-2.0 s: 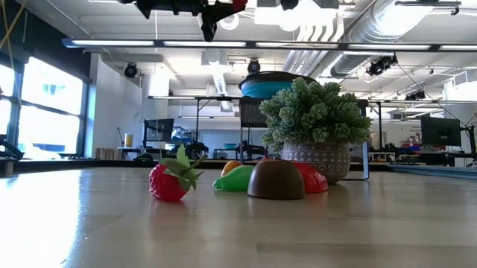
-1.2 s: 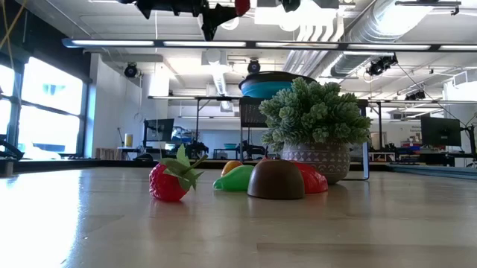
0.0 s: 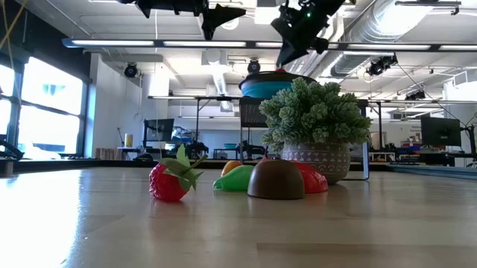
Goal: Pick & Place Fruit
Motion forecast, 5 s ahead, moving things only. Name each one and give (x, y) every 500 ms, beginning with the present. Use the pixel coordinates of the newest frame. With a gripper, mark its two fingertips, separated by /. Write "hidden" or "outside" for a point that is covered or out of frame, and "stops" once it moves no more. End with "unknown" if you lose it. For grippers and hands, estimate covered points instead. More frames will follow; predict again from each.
robot's left gripper: (246, 11)/outside (246, 12)/outside (246, 14)/outside (241, 10)/outside (223, 25)/(224, 2) (186, 47)/(183, 27) (181, 38)/(165, 16) (180, 83)/(162, 59) (171, 107)/(141, 90) (176, 114)/(139, 101) (172, 140)/(131, 130)
robot's right gripper: (280, 65)/(280, 65) (277, 79)/(277, 79) (275, 66)/(280, 68) (281, 7)/(281, 8) outside outside outside outside outside outside outside

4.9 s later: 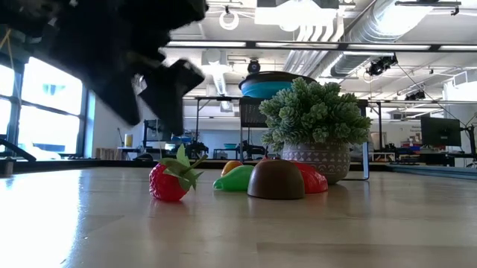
toy strawberry with green leaves: (173, 177) (173, 177) (171, 177) (166, 177) (168, 177) (170, 177) (170, 177) (171, 175) (204, 136) (261, 37) (283, 4)
robot's left gripper: (177, 133)/(137, 121) (178, 150)/(137, 143) (188, 160)/(147, 154) (184, 177)/(140, 172) (189, 190)/(147, 191) (190, 194)/(149, 193) (183, 196)/(153, 196) (178, 196)/(153, 195) (209, 151)/(195, 145) (266, 53)/(263, 36) (288, 13)/(292, 1)

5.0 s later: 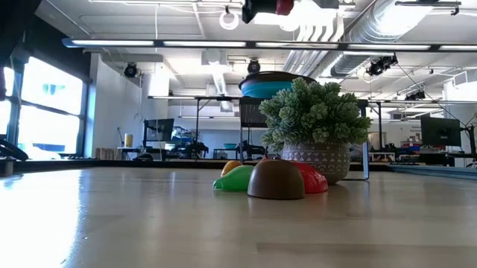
toy strawberry with green leaves: (283, 4) (266, 37) (261, 56) hidden hidden hidden hidden hidden hidden hidden hidden
robot's left gripper: (288, 13)/(292, 1) (271, 40)/(276, 33) (264, 62)/(269, 57) (271, 70)/(277, 65) (264, 80)/(272, 77) (266, 82)/(274, 79) (267, 79)/(276, 75) (275, 73)/(277, 72) (281, 69)/(283, 67) (285, 66)/(287, 64) (271, 48)/(273, 46)

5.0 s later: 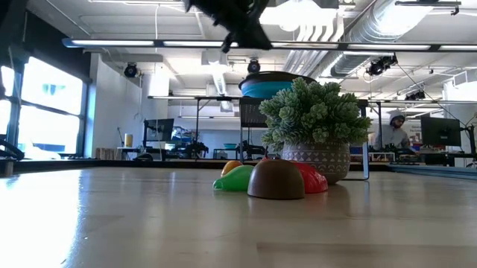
robot's left gripper: (271, 48)/(273, 46) (220, 20)/(221, 18) outside outside outside outside (115, 1)/outside (116, 1)/outside (116, 1)/outside (116, 1)/outside (116, 9)/(115, 7)
robot's right gripper: outside outside outside outside outside outside outside outside outside (343, 18)/(343, 18) (320, 37)/(328, 51)

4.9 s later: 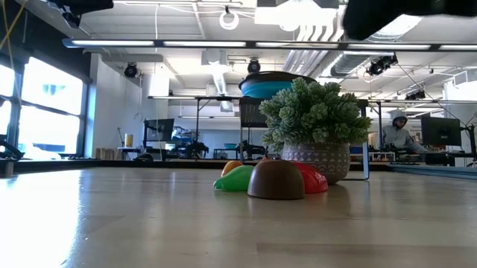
brown toy kiwi half: (276, 180) (276, 180) (276, 180) (263, 182) (260, 182) stops
robot's left gripper: (117, 6)/(116, 3) (112, 19)/(111, 17) (112, 21)/(111, 18) stops
robot's right gripper: (347, 34)/(350, 39) (276, 92)/(307, 119) (254, 133)/(282, 149) (248, 189)/(276, 190) (235, 181)/(268, 186) (231, 176)/(267, 183) (227, 169)/(264, 178) (232, 178)/(268, 187) (236, 182)/(266, 190) stops

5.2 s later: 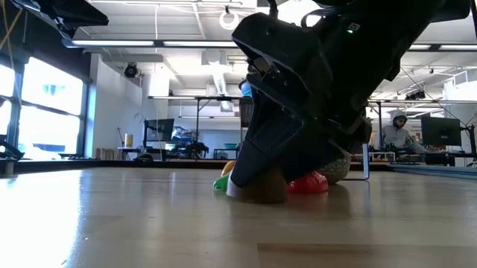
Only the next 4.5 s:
brown toy kiwi half: (257, 182) (255, 179) (224, 132) (197, 40) hidden (253, 7) (277, 55) (289, 74) hidden hidden
robot's left gripper: (111, 24)/(110, 21) (105, 34)/(104, 32) (105, 34)/(104, 31) (105, 34)/(104, 31) (105, 34)/(104, 31) (106, 37)/(105, 35) (106, 40)/(106, 38) (106, 45)/(106, 43) stops
robot's right gripper: (236, 179)/(262, 187) (233, 177)/(259, 185) (204, 128)/(232, 149) (184, 26)/(208, 63) outside (246, 2)/(258, 15) (271, 55)/(284, 61) (283, 76)/(296, 80) (283, 78)/(300, 83) (271, 53)/(283, 62)

